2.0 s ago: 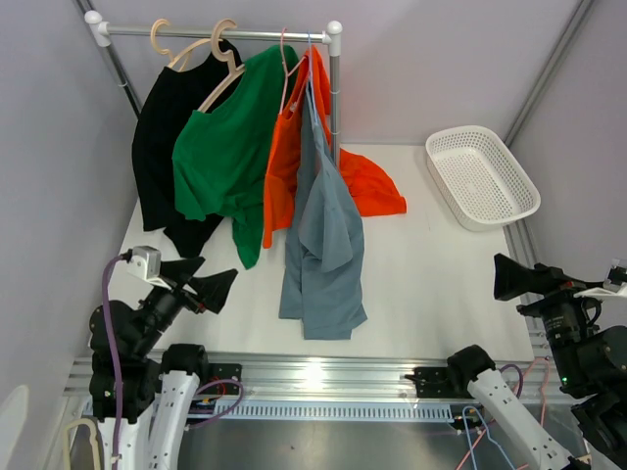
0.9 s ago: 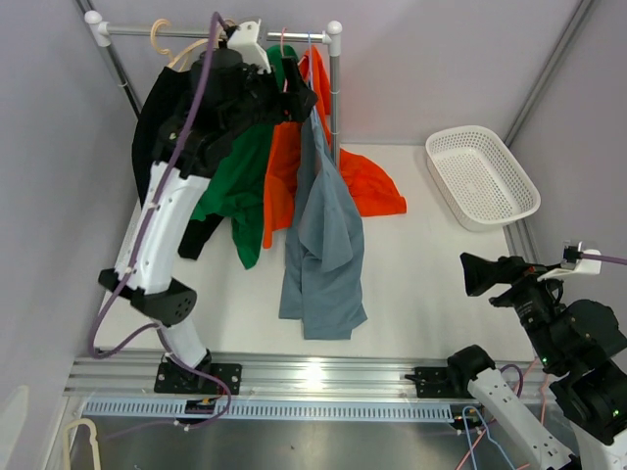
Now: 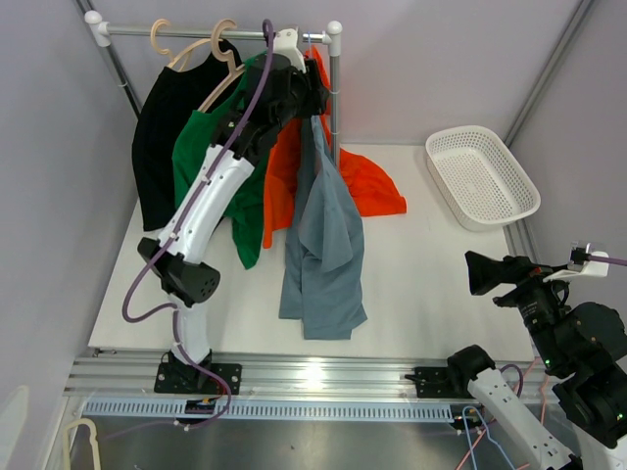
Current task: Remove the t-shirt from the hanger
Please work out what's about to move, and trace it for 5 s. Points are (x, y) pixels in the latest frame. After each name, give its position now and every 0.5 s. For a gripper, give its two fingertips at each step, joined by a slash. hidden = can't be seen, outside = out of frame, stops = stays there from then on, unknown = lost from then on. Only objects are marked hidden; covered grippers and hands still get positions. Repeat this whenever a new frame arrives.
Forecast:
grey-blue t-shirt: (323, 235) (315, 225) (291, 216) (310, 226) (308, 232) (319, 251) (338, 242) (449, 145) (480, 143) (469, 181) (475, 182)
blue wire hanger: (313, 103) (319, 93) (290, 103) (306, 143) (309, 158) (281, 241) (235, 267) (265, 258) (271, 214) (280, 164) (294, 122)
robot's left gripper: (310, 94)/(328, 93) (317, 81)/(317, 81) (283, 85)/(283, 85) (304, 127)/(304, 127) (309, 131)/(309, 131) (293, 188)/(293, 188) (203, 257)/(203, 257) (271, 242)/(271, 242) (266, 195)/(266, 195) (270, 140)/(270, 140) (296, 100)/(296, 100)
robot's right gripper: (469, 250)/(505, 254) (466, 250)/(502, 254) (402, 246)/(432, 238) (309, 282)/(328, 250) (288, 297)/(288, 297) (312, 288)/(312, 288) (388, 192)/(389, 192) outside (562, 6)/(562, 6) (496, 127)/(519, 151) (512, 100)/(545, 131)

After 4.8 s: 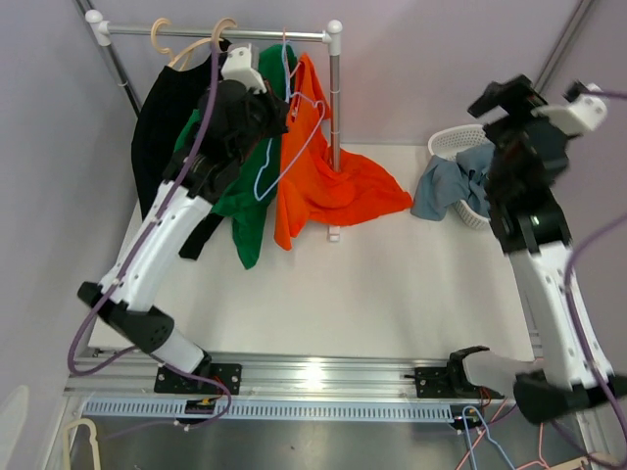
orange t-shirt: (328, 173) (328, 171) (328, 171) (328, 171) (328, 171) (328, 171) (330, 169) (326, 169) (320, 166) (311, 162) (305, 168)
blue wire hanger: (288, 129) (305, 106) (308, 90) (310, 94) (312, 99) (316, 103) (323, 104) (315, 103) stops
pink wire hanger: (292, 104) (293, 101) (293, 101) (293, 101) (293, 102) (293, 102) (296, 100) (290, 101) (285, 98) (275, 94) (271, 96)
robot's left gripper: (287, 106)/(287, 106) (307, 83)/(307, 83) (310, 56)/(310, 56) (321, 77)/(323, 77) (248, 66)/(284, 62) (270, 87)/(304, 84) (290, 62)/(290, 62) (286, 67)/(295, 66) (291, 66)/(291, 66) (275, 60)/(275, 60) (261, 51)/(261, 51)
robot's right gripper: (494, 84)/(528, 114) (491, 136)/(527, 162) (486, 135)/(521, 160) (482, 135)/(518, 159) (472, 139)/(508, 162) (471, 141)/(507, 163) (471, 138)/(507, 159) (469, 138)/(505, 159) (464, 139)/(500, 159) (432, 147)/(472, 158) (295, 222)/(328, 197)

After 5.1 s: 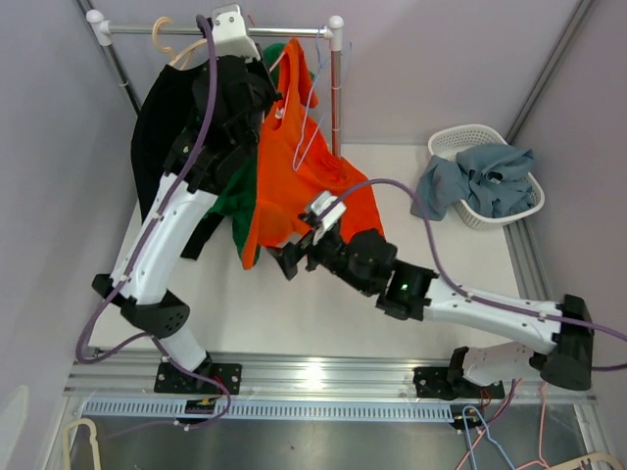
orange t-shirt: (304, 171) (303, 205) (298, 266) (315, 280) (356, 257) (493, 112) (497, 157) (495, 177) stops
pink wire hanger: (270, 98) (252, 137) (247, 154) (204, 241) (201, 258) (210, 248) (225, 215) (242, 159) (266, 112) (285, 92) (289, 101)
robot's left gripper: (262, 64)/(262, 64) (241, 103)/(241, 103) (266, 110)/(266, 110) (188, 201)/(188, 201) (182, 209)/(182, 209) (197, 198)/(197, 198) (223, 163)/(223, 163) (242, 112)/(242, 112) (269, 57)/(269, 57) (291, 51)/(291, 51) (274, 56)/(295, 55)
robot's right gripper: (268, 245)/(298, 215) (255, 236)/(255, 236) (244, 309)/(244, 309) (291, 225)/(291, 225) (401, 206)/(401, 206) outside (505, 156)/(505, 156) (500, 145)/(528, 170) (506, 128)/(544, 153) (484, 143)/(524, 160) (475, 150)/(515, 165)

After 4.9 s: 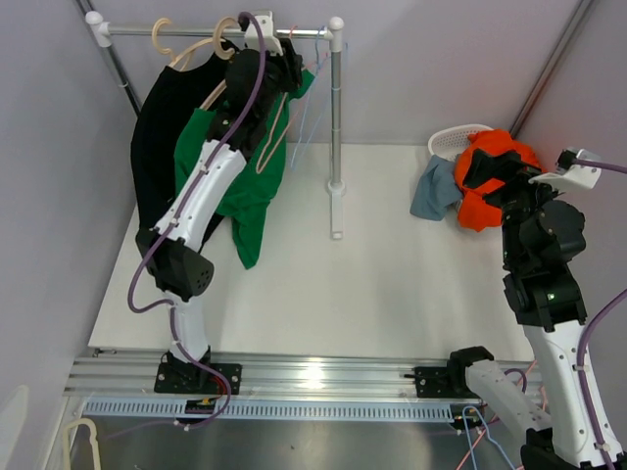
green t-shirt: (239, 149) (239, 149) (239, 149) (244, 147) (239, 147) (245, 159) (236, 200) (238, 238) (248, 235) (275, 241) (324, 260)
thick beige hanger: (232, 91) (232, 91) (232, 91) (231, 90) (216, 90) (208, 96) (213, 136) (215, 160) (194, 237) (191, 264) (193, 288)
robot's left gripper: (282, 57)/(299, 57) (177, 41)/(219, 35) (215, 70)/(248, 68) (231, 51)/(231, 51) (211, 50)/(211, 50) (196, 58)/(196, 58) (212, 104)/(212, 104) (218, 101)/(218, 101) (196, 201)/(196, 201) (180, 201)/(180, 201) (200, 244)/(200, 244)
robot's right gripper: (478, 149)/(518, 165) (451, 159)/(491, 168) (449, 161)/(489, 168) (447, 161)/(487, 168) (417, 165)/(455, 165) (276, 236)/(299, 203) (230, 251)/(239, 230) (217, 313)/(217, 313) (254, 213)/(254, 213) (335, 231)/(335, 231) (394, 221)/(394, 221)

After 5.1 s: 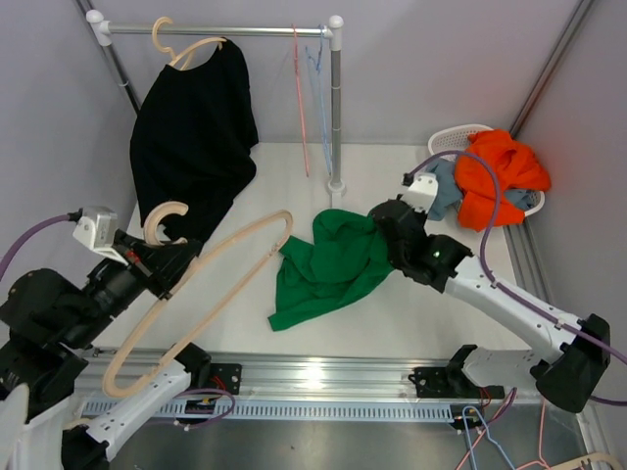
green t-shirt: (335, 264) (471, 127) (510, 149) (515, 176) stops
thick beige hanger: (193, 294) (219, 215) (240, 142) (250, 103) (265, 90) (277, 98) (280, 98) (281, 98) (282, 93) (264, 96) (269, 93)
robot's left gripper: (200, 239)/(200, 239) (224, 167)/(224, 167) (237, 66)/(237, 66) (245, 55)/(245, 55) (269, 44)/(269, 44) (284, 53)/(284, 53) (288, 56)/(288, 56) (283, 56)/(283, 56) (278, 75)/(298, 73) (231, 54)/(266, 56) (157, 91)/(194, 84)
robot's right gripper: (400, 215)/(400, 215) outside (553, 103)/(553, 103) (518, 134)/(544, 162) (516, 118)/(545, 146) (500, 110)/(532, 135) (481, 110)/(516, 130) (473, 116)/(509, 134) (469, 120)/(505, 138) (462, 126)/(498, 143) (450, 129)/(486, 144)

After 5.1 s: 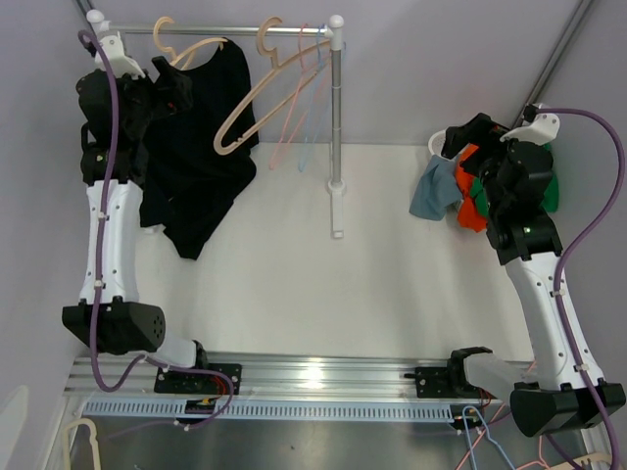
black t-shirt: (193, 147) (195, 146) (202, 145) (206, 144) (206, 143) (206, 145) (219, 194) (215, 209) stops
thin beige hanger: (184, 81) (185, 81) (188, 81) (189, 79) (187, 77) (183, 82) (200, 130) (198, 144) (201, 148) (200, 147) (204, 142)
robot's left gripper: (152, 87)/(189, 79) (142, 46)/(177, 39) (171, 43)/(173, 43) (179, 41)/(179, 41) (176, 37)/(176, 37) (173, 45)/(173, 45) (185, 95)/(185, 95) (186, 109)/(186, 109) (190, 115)/(190, 115) (188, 113)/(188, 113) (208, 122)/(208, 122)
robot's right gripper: (450, 129)/(486, 144) (449, 127)/(485, 142) (444, 122)/(479, 135) (439, 127)/(474, 140) (424, 131)/(458, 139) (346, 163)/(377, 146) (236, 241)/(252, 206) (191, 264)/(204, 225) (180, 278)/(196, 238) (198, 261)/(198, 260) (186, 287)/(186, 287)

